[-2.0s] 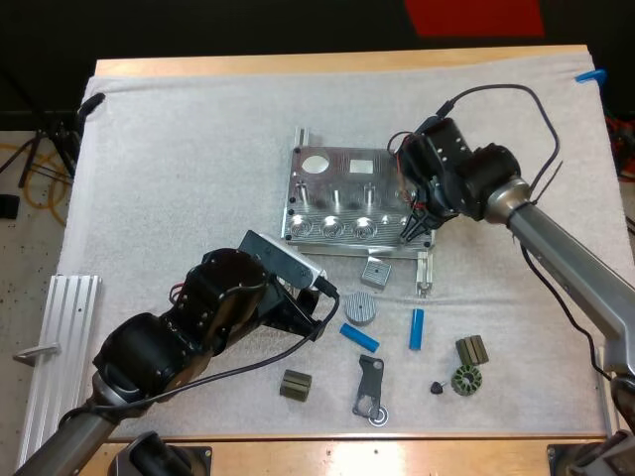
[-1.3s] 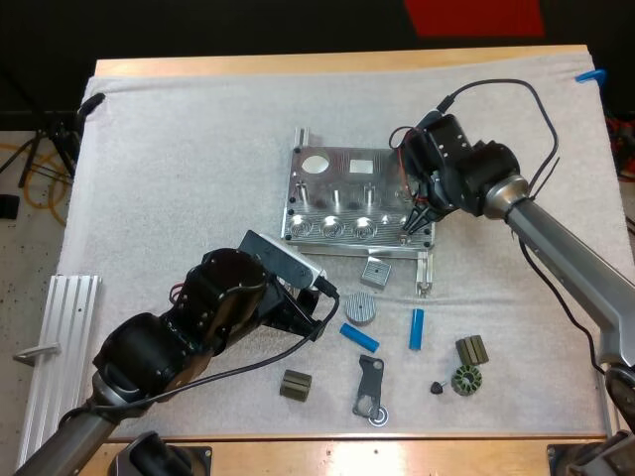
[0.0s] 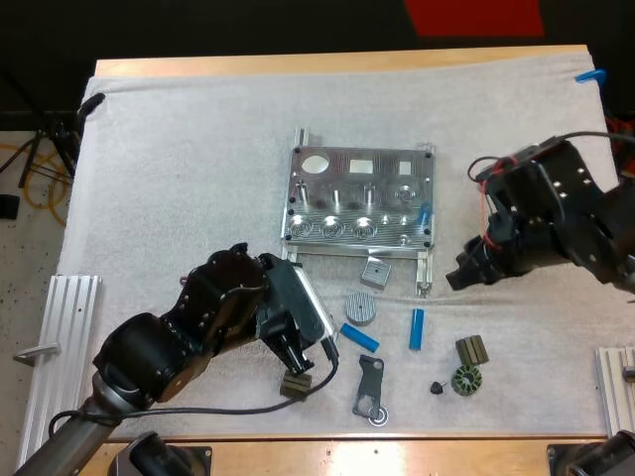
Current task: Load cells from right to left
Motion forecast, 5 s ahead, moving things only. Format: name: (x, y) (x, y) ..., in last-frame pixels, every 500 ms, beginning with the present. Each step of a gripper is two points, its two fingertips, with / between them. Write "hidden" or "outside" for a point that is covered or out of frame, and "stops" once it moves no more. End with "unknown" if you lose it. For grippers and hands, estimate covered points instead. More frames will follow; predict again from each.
robot's left gripper: (303, 268)/(337, 311) (320, 289)/(329, 342) (332, 320)/(324, 366) (344, 328)/(334, 372) (370, 320)/(359, 362) (356, 324)/(351, 368) (354, 338)/(348, 380) (355, 318)/(352, 357) (363, 316)/(359, 354) (364, 324)/(363, 338) (352, 317)/(353, 330)
robot's right gripper: (461, 261)/(480, 239) (444, 291)/(466, 265) (442, 294)/(465, 268) stops

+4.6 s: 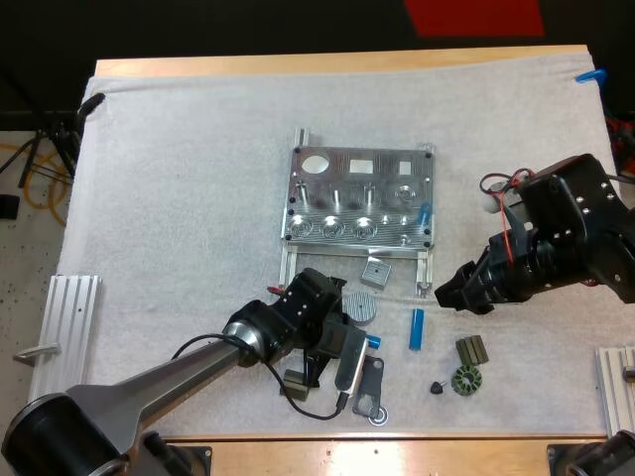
blue cylindrical battery cell: (361, 337) (349, 332) (339, 324) (337, 312) (336, 311) (336, 314) (337, 313) (337, 311) (337, 311) (337, 311) (349, 309)
robot's left gripper: (364, 322)/(362, 336) (346, 322)/(348, 336) (336, 313)/(342, 327) (330, 304)/(337, 319) (330, 304)/(337, 318) (332, 306)/(339, 321) (337, 301)/(344, 316) (337, 301)/(344, 316) (337, 301)/(344, 316) (337, 301)/(344, 316) (326, 285)/(351, 328)
robot's right gripper: (440, 297)/(461, 271) (440, 294)/(462, 269) (425, 298)/(446, 276) (387, 290)/(403, 277) (361, 315)/(379, 299) (351, 310)/(369, 297) (346, 306)/(364, 294) (342, 304)/(356, 297) (343, 303)/(350, 299) stops

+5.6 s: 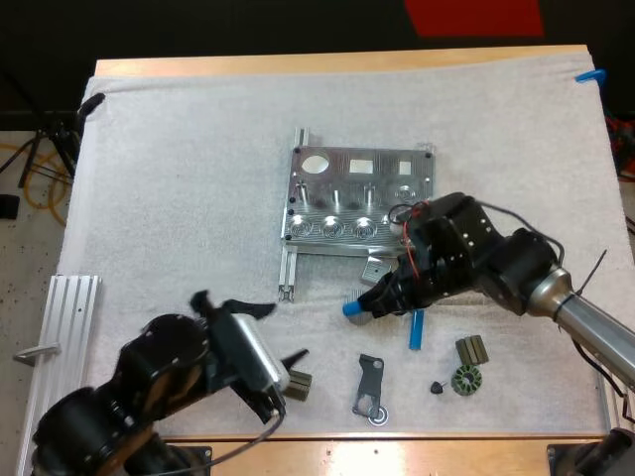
blue cylindrical battery cell: (362, 305) (379, 280) (395, 255) (405, 251) hidden hidden hidden hidden hidden hidden hidden
robot's left gripper: (280, 311)/(312, 351) (236, 288)/(281, 308) (239, 289)/(283, 311) stops
robot's right gripper: (363, 301)/(369, 292) (371, 289)/(378, 278) (393, 252)/(401, 239) (404, 245)/(410, 230) (393, 222)/(396, 207) (411, 204)/(414, 190) (404, 205)/(407, 191) (401, 209)/(404, 195) stops

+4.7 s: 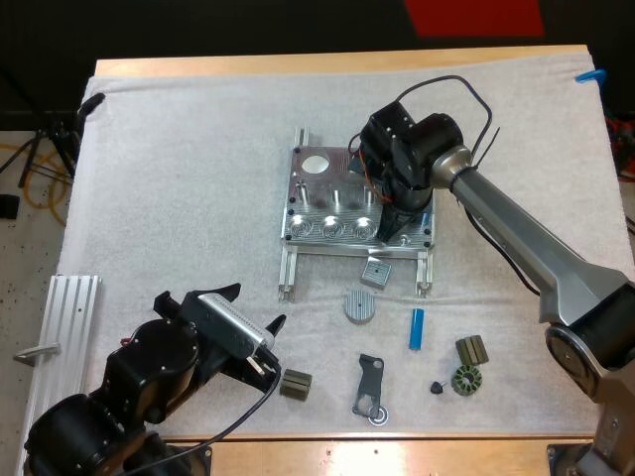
robot's right gripper: (402, 209)/(405, 196) (403, 210)/(406, 197) (408, 214)/(411, 201) (409, 212)/(411, 199) (408, 211)/(410, 198) (408, 213)/(411, 200) (405, 214)/(408, 201) (402, 217)/(405, 204) (397, 213)/(401, 200) (397, 213)/(400, 200) (391, 221)/(399, 193)

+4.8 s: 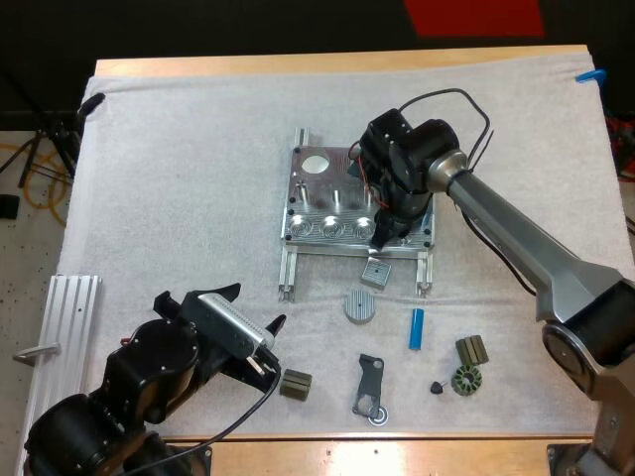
robot's left gripper: (243, 291)/(286, 315) (243, 291)/(286, 315) (243, 291)/(286, 315) (243, 291)/(286, 315) (243, 291)/(286, 315) (243, 291)/(286, 315) (243, 291)/(286, 315) (243, 291)/(286, 315) (245, 285)/(289, 309) (258, 281)/(300, 306) (292, 287)/(332, 315)
robot's right gripper: (393, 227)/(401, 200) (396, 203)/(405, 173) (401, 199)/(411, 169) (407, 198)/(416, 168) (406, 199)/(418, 169) (413, 212)/(429, 183) (398, 220)/(416, 192) (402, 220)/(421, 191) (437, 234)/(459, 202) (478, 288)/(502, 256) (526, 325)/(554, 293)

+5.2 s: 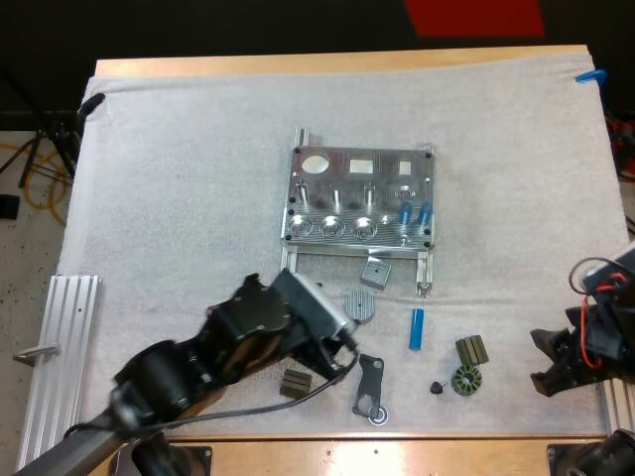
blue cylindrical battery cell: (417, 329) (417, 329) (417, 329) (417, 329) (417, 329) hidden hidden hidden (415, 307) (397, 319) (379, 330)
robot's left gripper: (322, 289)/(360, 318) (376, 301)/(417, 325) (393, 311)/(433, 330) (407, 324)/(447, 340) (410, 335)/(449, 347) (424, 338)/(462, 348) (425, 335)/(438, 339) (420, 319)/(432, 327) (408, 305)/(417, 319) (381, 320)/(389, 336) (355, 332)/(362, 350)
robot's right gripper: (534, 338)/(562, 307) (554, 350)/(585, 318) (570, 361)/(603, 329) (570, 361)/(603, 329) (570, 361)/(603, 329) (570, 361)/(603, 329) (570, 361)/(603, 329) (569, 356)/(604, 327) (542, 360)/(572, 330) (494, 356)/(516, 325) (444, 348)/(458, 320)

